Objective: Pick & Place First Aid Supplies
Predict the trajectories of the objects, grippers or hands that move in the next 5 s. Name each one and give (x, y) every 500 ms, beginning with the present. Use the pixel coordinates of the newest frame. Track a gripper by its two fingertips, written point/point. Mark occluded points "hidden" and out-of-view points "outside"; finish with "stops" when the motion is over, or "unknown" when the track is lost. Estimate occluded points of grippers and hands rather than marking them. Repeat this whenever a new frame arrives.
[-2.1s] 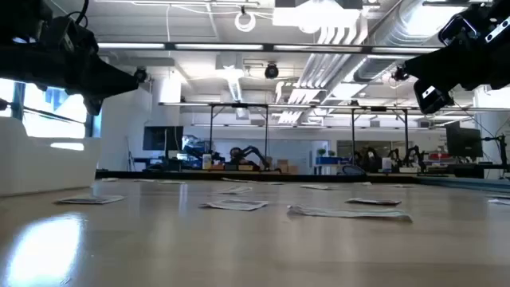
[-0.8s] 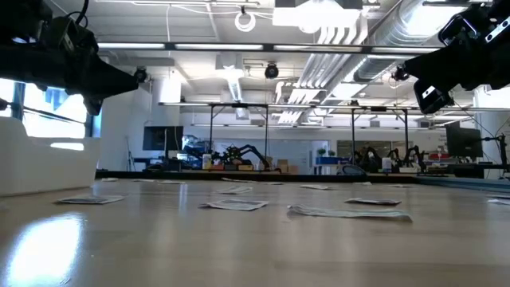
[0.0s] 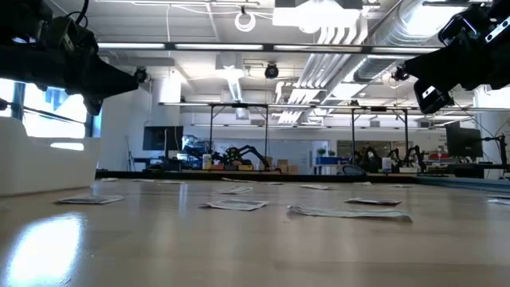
robot's right gripper: (403, 67)/(403, 67) (398, 70)/(398, 70) (386, 86)/(386, 86) (386, 54)/(386, 55) (368, 40)/(368, 40) (360, 69)/(360, 69) (462, 122)/(469, 123) (506, 161)/outside (506, 197)/outside (500, 206)/outside (499, 206)/outside

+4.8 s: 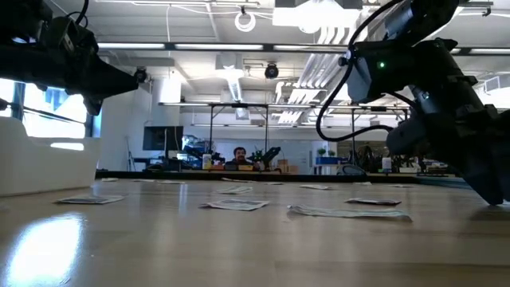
white square packet: (504, 202) (491, 205) (481, 202) (468, 155) (500, 73) hidden hidden hidden hidden hidden hidden
robot's right gripper: (504, 208)/outside (486, 208)/(495, 208) (482, 211)/(483, 211) (472, 154)/(472, 154) outside outside outside outside outside outside outside

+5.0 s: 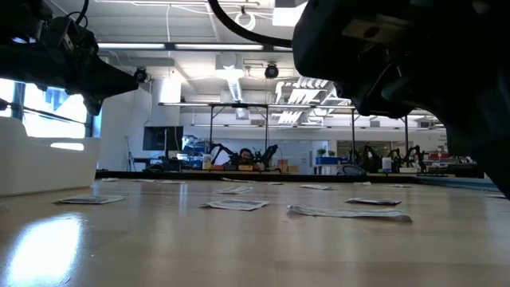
robot's right gripper: outside outside outside outside outside outside outside (252, 59)/(267, 76) (266, 150)/(276, 156) (290, 206)/(296, 206) (286, 205)/(291, 202)

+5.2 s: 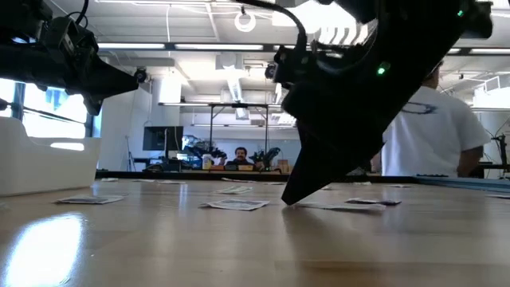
long wrapped bandage: (337, 206) (331, 201) (385, 112) hidden hidden hidden hidden hidden hidden hidden hidden
robot's right gripper: (286, 202)/(290, 199) (288, 200)/(288, 199) (340, 89)/(340, 89) outside outside outside outside (244, 92)/(247, 93) (193, 176)/(201, 176) (222, 193)/(228, 192) (229, 193)/(232, 192)

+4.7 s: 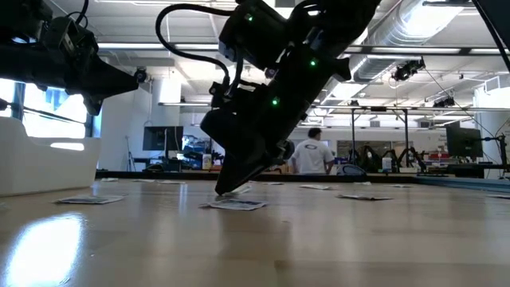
long wrapped bandage: (234, 191) (240, 189) (227, 164) (236, 140) (324, 113) (430, 85) hidden hidden hidden hidden hidden
robot's right gripper: (224, 194)/(229, 192) (230, 190)/(230, 190) (218, 127)/(218, 127) (231, 106)/(231, 106) (292, 76)/(292, 76) (406, 42)/(406, 42) outside outside outside outside outside

